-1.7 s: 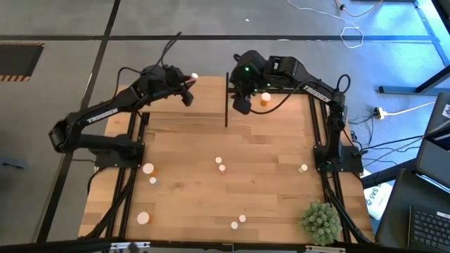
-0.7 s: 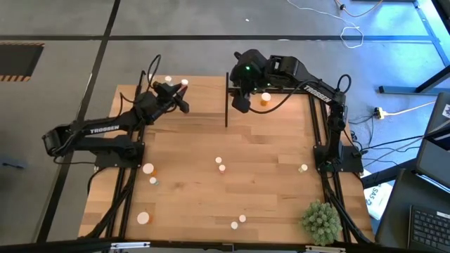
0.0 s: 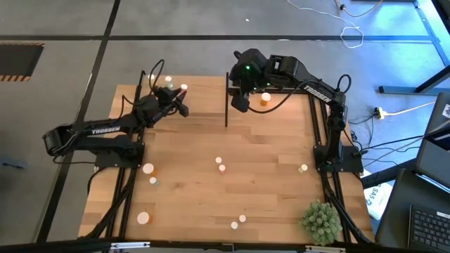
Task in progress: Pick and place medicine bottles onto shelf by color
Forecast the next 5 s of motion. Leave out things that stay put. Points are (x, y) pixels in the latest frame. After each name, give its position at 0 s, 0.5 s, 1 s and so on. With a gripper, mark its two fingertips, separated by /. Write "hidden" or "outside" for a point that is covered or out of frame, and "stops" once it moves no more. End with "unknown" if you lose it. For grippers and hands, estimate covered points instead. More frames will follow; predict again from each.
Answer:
robot's left gripper: (183, 89)/(187, 91) (185, 90)/(188, 93) (185, 92)/(188, 94) (185, 92)/(188, 95) (184, 93)/(188, 96) (185, 94)/(190, 98) (187, 89)/(191, 93) (185, 83)/(190, 88) (171, 98)/(175, 102) (174, 107)/(177, 112) (178, 101)/(181, 105)
robot's right gripper: (229, 94)/(233, 86) (229, 94)/(232, 86) (229, 94)/(232, 86) (229, 94)/(232, 86) (229, 94)/(232, 86) (229, 94)/(232, 86) (229, 94)/(232, 86) (229, 97)/(230, 88) (217, 102)/(215, 92) (210, 103)/(209, 93) (209, 102)/(208, 93)

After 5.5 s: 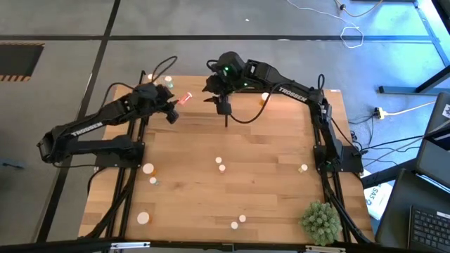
robot's left gripper: (174, 95)/(178, 100) (169, 102)/(172, 106) (169, 102)/(172, 107) (169, 102)/(172, 107) (169, 102)/(172, 106) (168, 101)/(173, 107) (172, 98)/(178, 106) (180, 96)/(185, 104) stops

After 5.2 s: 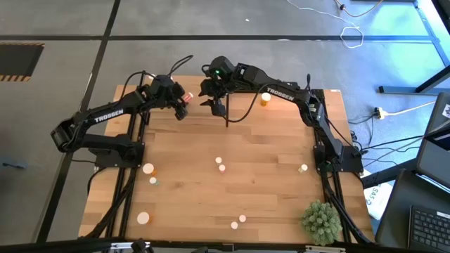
pink medicine bottle with white cap: (186, 98) (186, 98) (186, 98) (187, 98) (186, 96) (185, 92) (182, 88) (180, 89) (179, 92) (177, 95) (176, 97)
robot's left gripper: (184, 96)/(189, 103) (184, 96)/(188, 103) (184, 97)/(188, 103) (185, 97)/(188, 102) (185, 98)/(188, 101) (184, 93)/(186, 96) (182, 87)/(185, 90) (180, 89)/(183, 92) (180, 94)/(183, 97) (178, 95)/(180, 98) (176, 97)/(179, 101)

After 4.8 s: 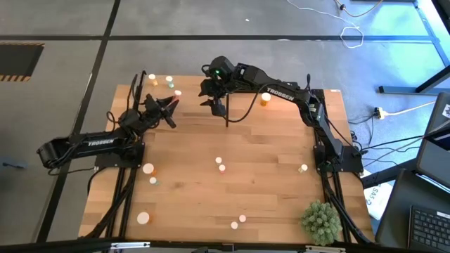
pink medicine bottle with white cap: (176, 97) (176, 97) (176, 97) (176, 97) (177, 97) (177, 98) (178, 99) (181, 102) stops
robot's left gripper: (176, 97)/(179, 100) (176, 98)/(179, 101) (176, 98)/(179, 101) (176, 98)/(179, 101) (176, 98)/(179, 101) (176, 98)/(179, 101) (179, 99)/(181, 103) (182, 102)/(184, 105) stops
robot's right gripper: (201, 105)/(199, 96) (201, 105)/(199, 96) (201, 105)/(199, 96) (201, 105)/(199, 96) (201, 105)/(199, 96) (199, 108)/(197, 99) (189, 103)/(188, 94) (189, 100)/(189, 92) (190, 101)/(191, 93) (188, 105)/(189, 97) (186, 105)/(186, 97)

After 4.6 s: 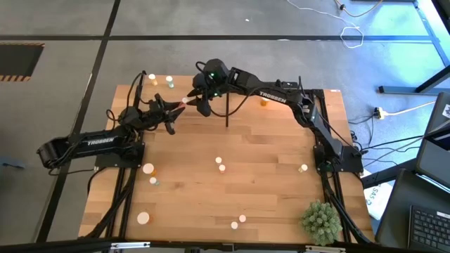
pink medicine bottle with white cap: (183, 103) (183, 103) (183, 104) (183, 104) (183, 104) (183, 104) (183, 104) (185, 102) (193, 94) (199, 88) (204, 85)
robot's left gripper: (183, 103)/(185, 107) (184, 104)/(185, 108) (184, 104)/(185, 108) (184, 104)/(185, 108) (184, 104)/(185, 108) (184, 104)/(185, 108) (183, 103)/(185, 108) (182, 102)/(185, 107) (181, 100)/(184, 106) (181, 97)/(184, 103) (180, 94)/(183, 99)
robot's right gripper: (187, 104)/(188, 96) (186, 105)/(186, 98) (185, 108)/(186, 101) (183, 108)/(183, 101) (183, 106)/(183, 101) (183, 106)/(183, 101) (183, 106)/(183, 101) (185, 104)/(185, 100) (192, 95)/(193, 90) (198, 89)/(199, 84) (201, 86)/(203, 81)

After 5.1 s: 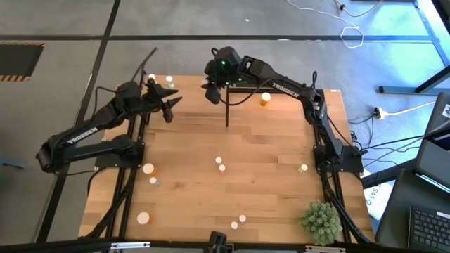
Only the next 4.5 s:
pink medicine bottle with white cap: (205, 84) (204, 82) (203, 80) (214, 76) (220, 74) stops
robot's right gripper: (202, 86)/(204, 82) (210, 81)/(212, 76) (200, 82)/(202, 77) (213, 81)/(215, 76) (218, 82)/(221, 78) (219, 82)/(222, 78) (219, 82)/(221, 79) (218, 83)/(222, 78) stops

